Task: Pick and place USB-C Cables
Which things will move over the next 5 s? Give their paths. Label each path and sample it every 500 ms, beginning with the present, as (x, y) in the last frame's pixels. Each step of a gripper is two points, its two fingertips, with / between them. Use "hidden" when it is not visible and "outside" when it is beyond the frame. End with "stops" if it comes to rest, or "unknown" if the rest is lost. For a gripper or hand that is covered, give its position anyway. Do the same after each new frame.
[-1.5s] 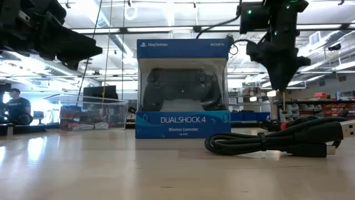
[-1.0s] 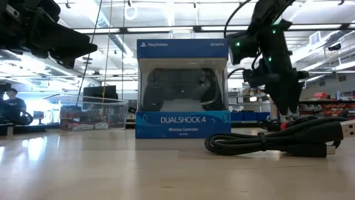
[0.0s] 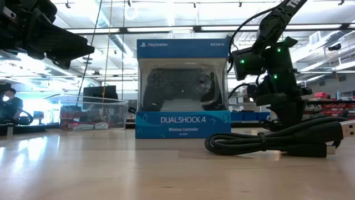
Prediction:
black cable with red strap: (286, 126) (261, 87) (235, 49) (212, 16) (192, 9) (184, 10) (182, 10) (180, 10) (171, 12) (143, 27) (117, 51)
robot's left gripper: (92, 48)/(85, 40) (93, 48)/(86, 41) (98, 47)/(94, 40) (121, 13)/(119, 4) outside outside outside outside outside (147, 3)/(147, 3) (121, 43)/(122, 43)
robot's right gripper: (286, 134)/(293, 131) (284, 127)/(286, 127) (243, 70)/(245, 70) (203, 4)/(204, 5) outside outside outside outside outside outside/(183, 0) outside/(188, 1)

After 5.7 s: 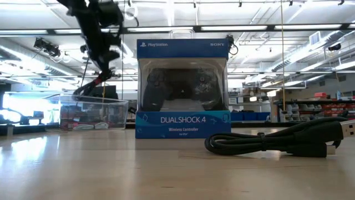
black cable with red strap: (96, 83) (88, 102) (82, 107) (85, 120) (85, 120) (86, 120) (91, 120) (88, 120) stops
clear plastic bin: (90, 112) (90, 112) (85, 112) (85, 112) (85, 112) (85, 112) (86, 112) (82, 113) stops
robot's left gripper: (107, 74)/(108, 74) (102, 93)/(102, 94) (94, 94)/(94, 95) (98, 87)/(101, 90) (109, 79)/(111, 77) (98, 96)/(99, 98) (99, 95)/(101, 97) (97, 94)/(99, 97) (105, 67)/(107, 69) (117, 24)/(117, 18) outside

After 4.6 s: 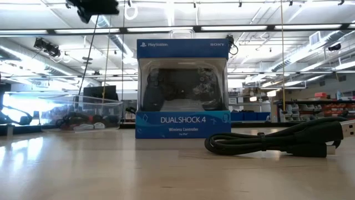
bundled black USB cable: (282, 139) (282, 139) (282, 139) (282, 139) (282, 139) (279, 126) (257, 70) (253, 73) (262, 117) (270, 161) (220, 166)
robot's left gripper: (118, 14)/(118, 7) (95, 5)/outside (88, 43)/(85, 38) (91, 57)/(89, 54) (89, 54)/(86, 49) (89, 54)/(86, 49) (88, 65)/(85, 62) (96, 34)/(91, 28) (97, 26)/(88, 16) (94, 30)/(84, 19) (93, 29)/(83, 18)
robot's right gripper: outside outside (289, 53)/(273, 67) outside/(327, 120) (331, 125)/(315, 126) (328, 126)/(327, 126) (324, 95)/(324, 95) outside (282, 14)/(269, 24) (320, 52)/(244, 73) (273, 169)/(211, 145)

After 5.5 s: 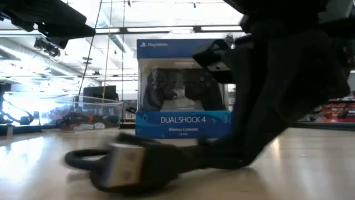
bundled black USB cable: (155, 161) (175, 63) hidden hidden hidden hidden hidden hidden (101, 14) (107, 50) (101, 63)
robot's left gripper: (92, 31)/(83, 19) (93, 29)/(83, 18) (99, 11)/(87, 0) outside outside outside outside (109, 9)/(110, 8) (100, 23)/(102, 23) (114, 60)/(115, 60) (103, 71)/(104, 72)
robot's right gripper: (238, 154)/(232, 152) (196, 47)/(195, 47) outside outside outside outside outside outside outside outside outside

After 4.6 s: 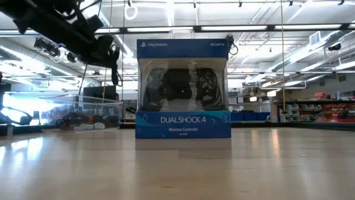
bundled black USB cable: (109, 58) (99, 64) (86, 94) (87, 104) (89, 113) (90, 119) stops
grey braided cable: hidden hidden hidden hidden hidden hidden hidden hidden hidden (332, 109) (246, 51)
robot's left gripper: (115, 65)/(116, 65) (99, 72)/(101, 72) (85, 97)/(86, 98) (83, 98)/(90, 102) (96, 81)/(103, 81) (118, 49)/(120, 44) (113, 31)/(111, 24) (113, 27)/(111, 19) (113, 26)/(111, 20) (114, 9)/outside outside
robot's right gripper: outside outside outside outside outside outside/(339, 1) outside outside outside outside outside

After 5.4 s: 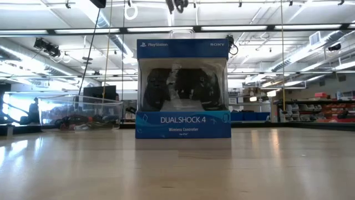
grey braided cable: (177, 4) (168, 6) (163, 9) (161, 10) (158, 10) (151, 16) (151, 18) (136, 23) (110, 32) (94, 51) (91, 86)
robot's left gripper: outside outside outside outside outside outside outside outside (114, 4)/(114, 3) (101, 48)/(101, 48) (95, 84)/(96, 84)

